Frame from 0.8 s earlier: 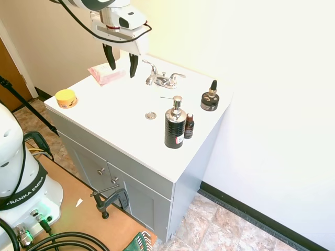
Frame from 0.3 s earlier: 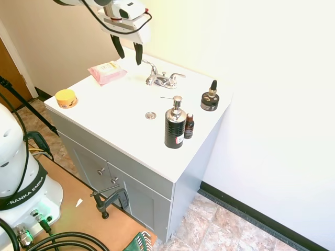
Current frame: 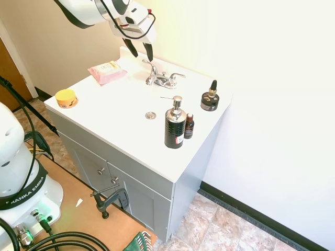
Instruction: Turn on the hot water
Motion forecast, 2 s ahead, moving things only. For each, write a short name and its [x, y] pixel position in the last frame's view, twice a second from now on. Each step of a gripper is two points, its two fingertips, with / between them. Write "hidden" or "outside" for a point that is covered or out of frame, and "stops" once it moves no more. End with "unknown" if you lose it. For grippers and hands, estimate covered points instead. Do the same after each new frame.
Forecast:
robot gripper: [137, 57]/[151, 61] [145, 54]/[159, 57] [146, 58]/[159, 62] [147, 63]/[160, 66] [148, 68]/[163, 71]

